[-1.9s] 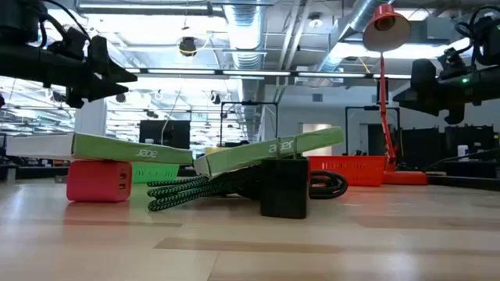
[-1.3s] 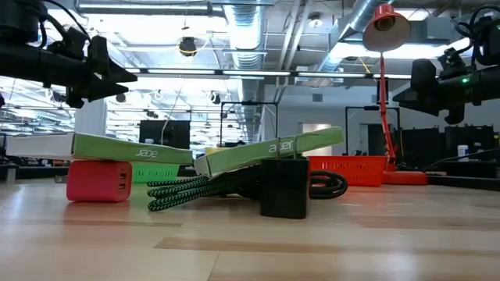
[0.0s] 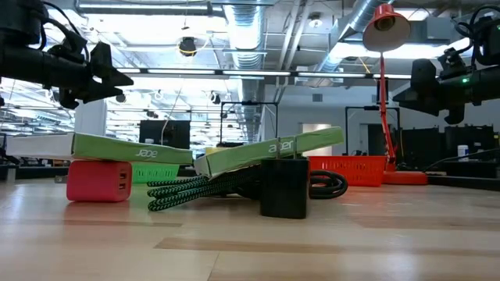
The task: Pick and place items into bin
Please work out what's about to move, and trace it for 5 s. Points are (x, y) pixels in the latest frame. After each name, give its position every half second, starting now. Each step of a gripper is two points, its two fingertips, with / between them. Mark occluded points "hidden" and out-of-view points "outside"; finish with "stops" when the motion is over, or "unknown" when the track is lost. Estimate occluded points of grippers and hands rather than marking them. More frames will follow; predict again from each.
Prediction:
robot's left gripper: (123, 92)/(133, 84) (123, 92)/(133, 84) (123, 92)/(133, 84) (123, 92)/(133, 84) (123, 92)/(133, 84) (123, 92)/(133, 84) (123, 92)/(133, 84) (123, 92)/(133, 84) (123, 92)/(133, 84) (118, 92)/(129, 84) (135, 74)/(139, 62)

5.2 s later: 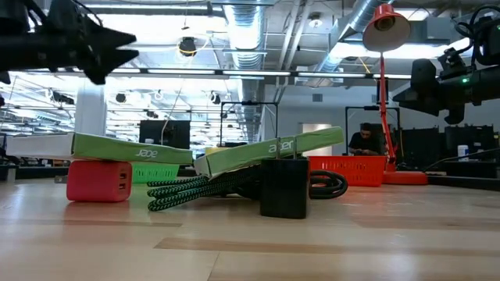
robot's left gripper: (139, 51)/(135, 38) (122, 19)/(100, 3) (111, 1)/outside (131, 9)/(111, 3) outside (79, 49)/(41, 63) (40, 92)/outside outside outside (6, 101)/outside outside

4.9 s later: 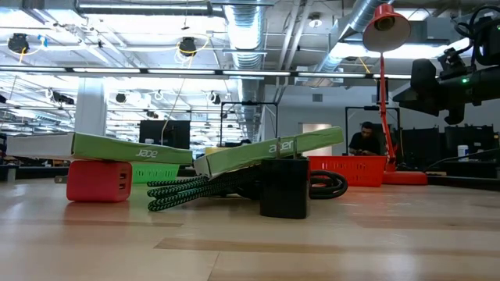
green and white Acer box: (100, 149) (100, 149) (100, 149) (100, 149) (100, 149) (101, 148) (105, 146) (105, 145) (104, 131) (104, 106) (103, 82)
robot's left gripper: outside (24, 112)/outside (54, 119)/(14, 170) (72, 127)/(35, 174) (80, 128)/(46, 174) (78, 133)/(44, 177) (69, 146)/(48, 172) (62, 151)/(57, 158) (69, 137)/(66, 142) (79, 118)/(77, 123) (77, 57)/(76, 60)

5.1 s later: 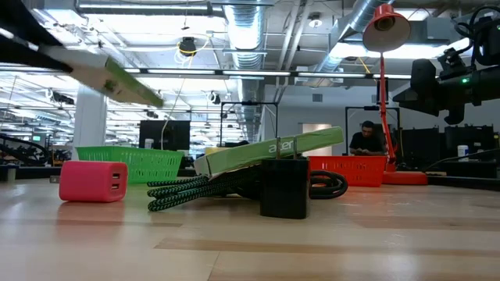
green and white Acer box: (103, 77) (112, 93) (126, 84) (127, 73) (123, 90) (121, 107) (122, 122) (123, 123) (115, 129) (109, 134) (109, 140)
robot's left gripper: (75, 63)/(73, 67) (94, 80)/(91, 83) (110, 65)/(108, 67) (116, 52)/(113, 55) (114, 70)/(112, 72) (105, 93)/(102, 95) (105, 107)/(102, 109) (108, 107)/(105, 109) (110, 106)/(103, 110) (115, 102)/(106, 107) (122, 90)/(110, 98)

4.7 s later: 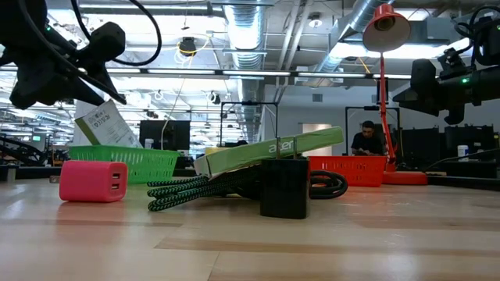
green and white Acer box: (109, 133) (109, 145) (109, 153) stops
robot's left gripper: (118, 99)/(107, 105) (122, 81)/(110, 90) (123, 74)/(113, 86) (128, 38)/(117, 47) outside outside outside outside outside outside outside
robot's right gripper: (392, 100)/(398, 105) (392, 100)/(398, 105) (392, 100)/(398, 105) (392, 100)/(398, 105) (392, 100)/(398, 105) (392, 100)/(398, 105) (392, 100)/(398, 105) (392, 100)/(398, 105) (393, 87)/(398, 93) (396, 34)/(391, 41) (406, 17)/(396, 26)

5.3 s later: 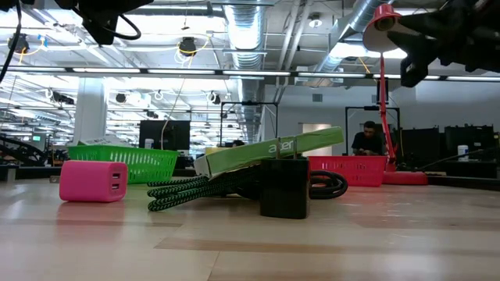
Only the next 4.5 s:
robot's right gripper: (397, 21)/(387, 33) (379, 31)/(372, 47) (370, 77)/(368, 102) (368, 99)/(375, 137) (357, 107)/(365, 150) (331, 109)/(343, 162) (319, 104)/(332, 158) (308, 109)/(322, 159) (308, 110)/(322, 161) (301, 115)/(318, 165)

